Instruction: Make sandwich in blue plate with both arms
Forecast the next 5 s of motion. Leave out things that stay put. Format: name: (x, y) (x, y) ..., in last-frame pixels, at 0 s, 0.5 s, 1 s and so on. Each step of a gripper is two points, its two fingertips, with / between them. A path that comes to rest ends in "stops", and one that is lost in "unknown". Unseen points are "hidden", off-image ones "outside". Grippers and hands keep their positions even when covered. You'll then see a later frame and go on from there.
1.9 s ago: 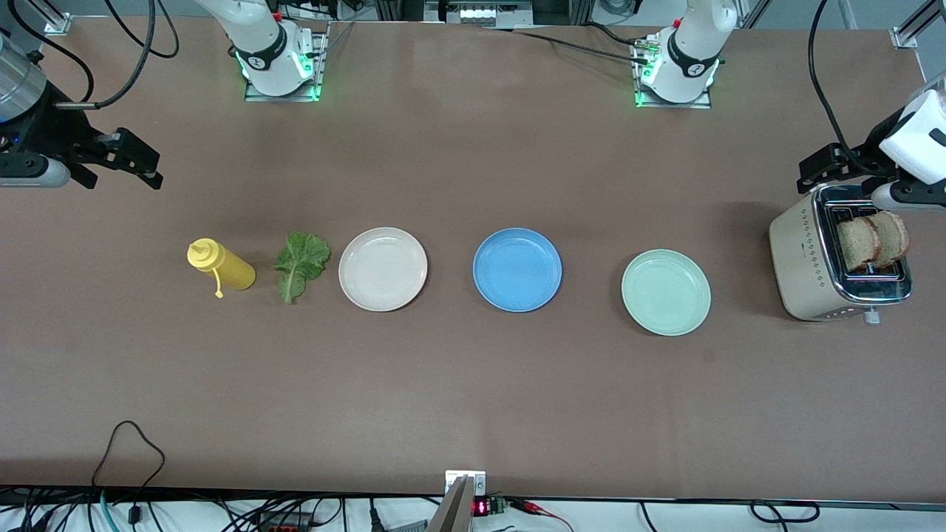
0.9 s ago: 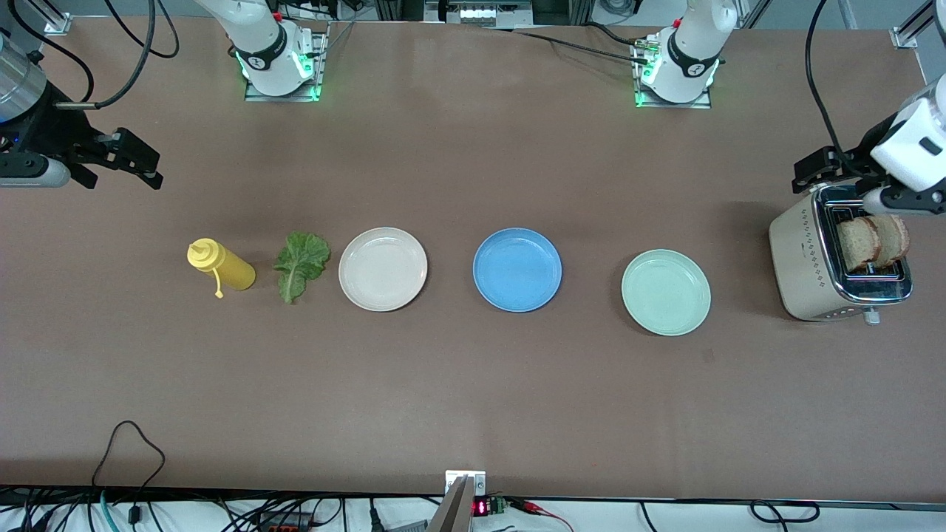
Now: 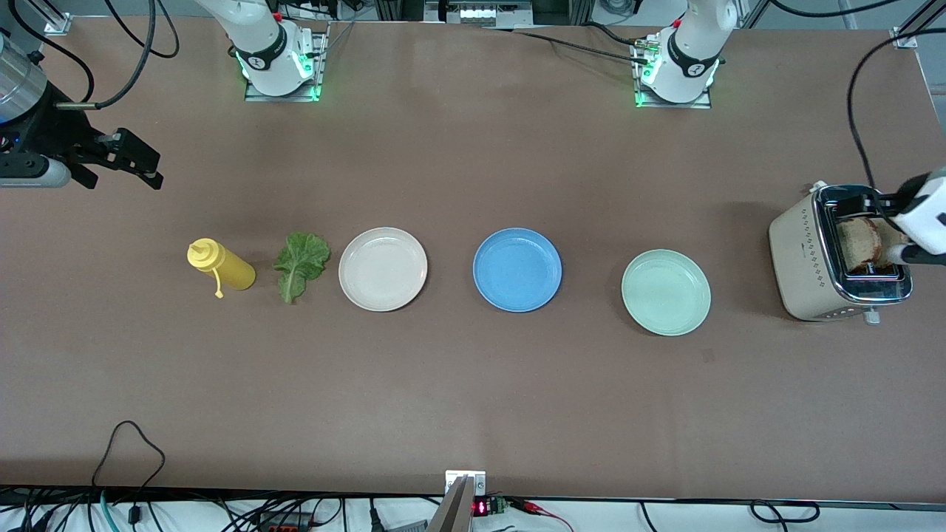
bread slice: (856, 244) (856, 244) (856, 244) (856, 244) (857, 245) (879, 224) (848, 214) (676, 222) (571, 250) (525, 262) (516, 262)
robot's left gripper: (838, 214)/(894, 215) (860, 224)/(899, 226) (857, 238)/(890, 241) (856, 236)/(878, 238) (862, 238)/(866, 239) (899, 212)/(904, 212) (885, 196)/(890, 197) (717, 209)/(721, 211) (583, 240)/(585, 242) (542, 255)/(543, 256) (534, 252)/(535, 254)
robot's right gripper: (96, 184)/(157, 185) (96, 184)/(157, 185) (96, 184)/(157, 185) (96, 184)/(157, 185) (96, 184)/(157, 184) (96, 184)/(157, 184) (95, 183)/(156, 184) (128, 201)/(185, 201) (209, 253)/(258, 249) (246, 276)/(289, 272) (265, 288)/(305, 285)

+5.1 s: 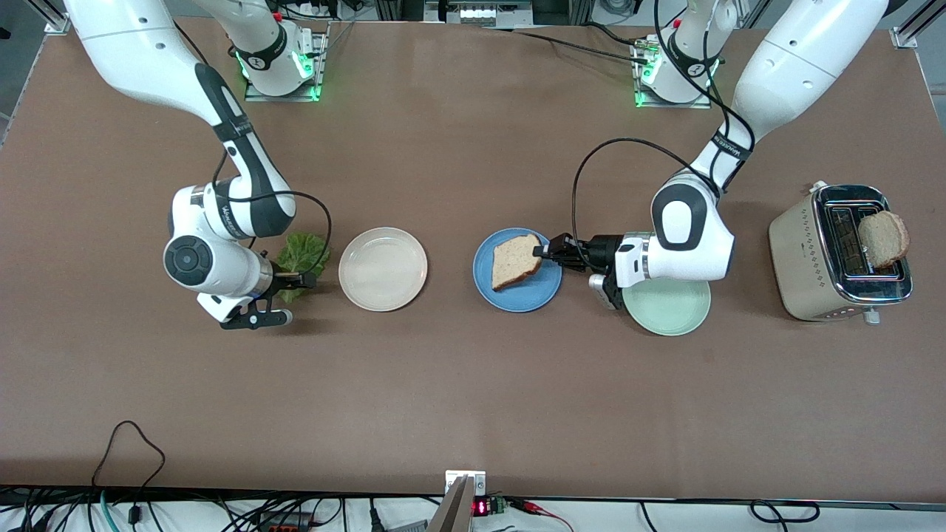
green lettuce leaf: (301, 265) (301, 263) (302, 260) (303, 259) (311, 240) (350, 226) hidden hidden (507, 265) stops
robot's left gripper: (534, 252)/(535, 253) (531, 250)/(532, 252) (541, 250)/(550, 264) (591, 241)/(607, 270) (658, 225)/(681, 256) (726, 212)/(769, 238) (778, 210)/(837, 222) (792, 198)/(851, 201) (789, 187)/(848, 196) stops
robot's right gripper: (267, 289)/(307, 286) (277, 294)/(307, 292) (290, 294)/(292, 293) (288, 294)/(289, 294) (306, 273)/(307, 273) (381, 255)/(382, 254) (472, 264)/(473, 263) (514, 274)/(515, 273) (522, 280)/(527, 272) (473, 310)/(501, 276) (345, 337)/(381, 300)

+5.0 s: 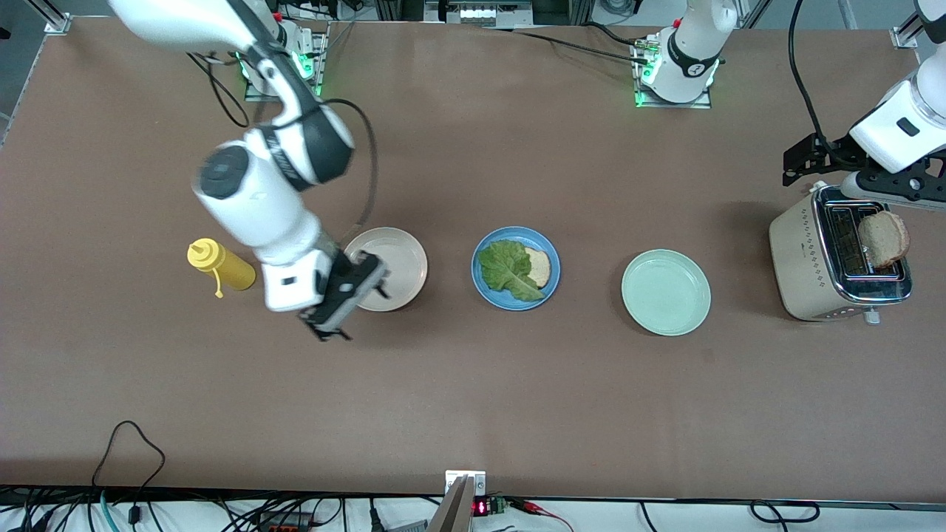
yellow mustard bottle: (222, 265) (222, 265) (222, 265) (222, 265) (222, 265) (222, 265) (224, 265) (228, 267) (230, 271) (253, 283) (303, 301)
robot's right gripper: (345, 337)/(381, 300) (261, 296)/(293, 249) (174, 282)/(189, 230) (145, 269)/(152, 219) (180, 271)/(187, 229) (196, 284)/(206, 245) (214, 291)/(223, 253) (233, 287)/(239, 250) (244, 283)/(249, 257) (264, 298)/(266, 279) (326, 323)/(328, 303)

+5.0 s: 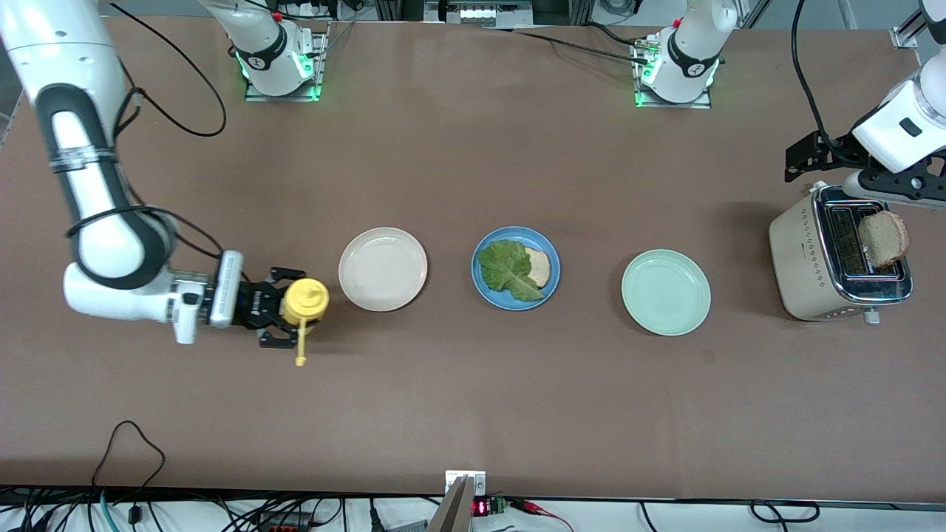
bread slice: (882, 239) (882, 239) (882, 239) (882, 239) (882, 239) (882, 239) (882, 239) (882, 239) (884, 239) (888, 239) (920, 223)
yellow mustard bottle: (303, 301) (359, 313) (393, 301) (420, 287) (433, 273) (440, 273) (406, 291) (305, 285) (223, 278) (206, 276) (215, 274)
robot's left gripper: (788, 177)/(847, 186) (789, 177)/(848, 186) (789, 177)/(848, 185) (791, 176)/(850, 184) (804, 173)/(861, 179) (824, 188)/(878, 189) (890, 228)/(944, 231) (888, 230)/(935, 236) (877, 233)/(901, 236) (895, 233)/(902, 235) outside
robot's right gripper: (326, 323)/(328, 303) (362, 332)/(364, 312) (392, 319)/(395, 300) (415, 306)/(416, 289) (426, 293)/(424, 277) (433, 293)/(431, 278) (400, 310)/(402, 291) (316, 305)/(318, 284) (228, 291)/(229, 270) (228, 287)/(228, 268) (240, 284)/(241, 267)

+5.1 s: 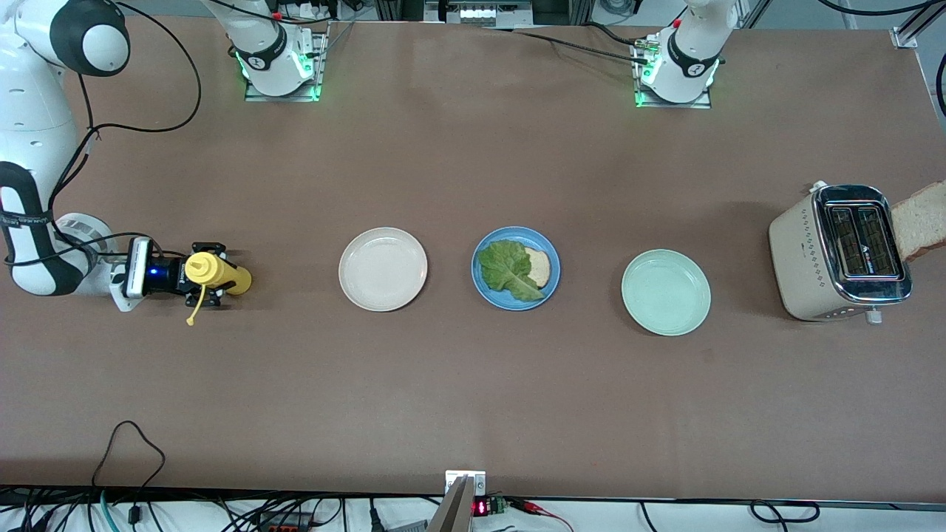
bread slice: (925, 220) (837, 230) (704, 228) (621, 241) (538, 254) (519, 256) (510, 260) stops
robot's left gripper: outside (860, 213)/(864, 216) (724, 219)/(728, 222) (624, 228)/(626, 231) (558, 247)/(559, 249) (535, 248)/(536, 250) (528, 252)/(530, 256) (544, 246)/(554, 270) (582, 236)/(596, 267) (635, 220)/(656, 252) (694, 204)/(731, 232)
robot's right gripper: (240, 284)/(241, 266) (228, 292)/(232, 255) (200, 285)/(204, 246) (148, 280)/(151, 237) (121, 267)/(133, 226) (111, 255)/(146, 221) (110, 236)/(162, 218) (118, 209)/(175, 203) (127, 195)/(186, 192) (95, 197)/(155, 196) (87, 187)/(149, 187)

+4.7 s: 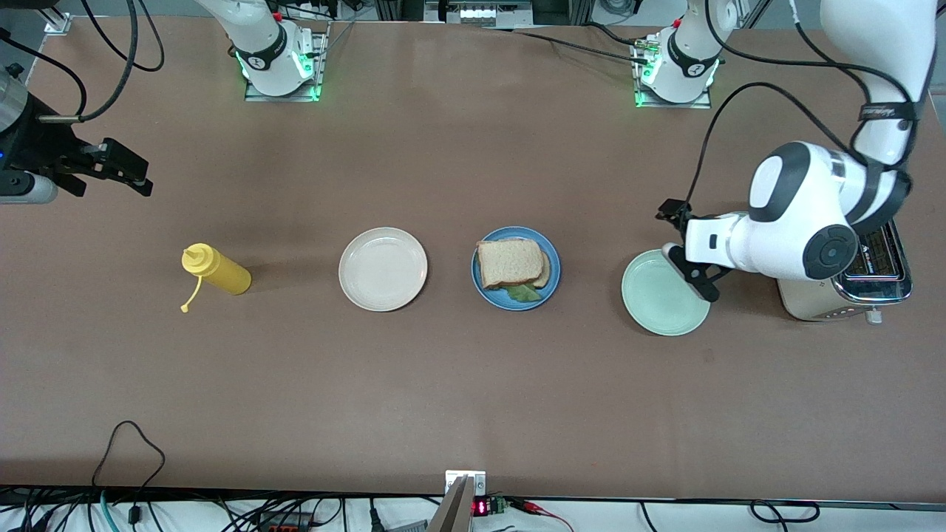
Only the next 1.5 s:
robot's left gripper: (660, 215)/(686, 246) (716, 195)/(759, 222) (768, 193)/(827, 207) (784, 194)/(844, 200)

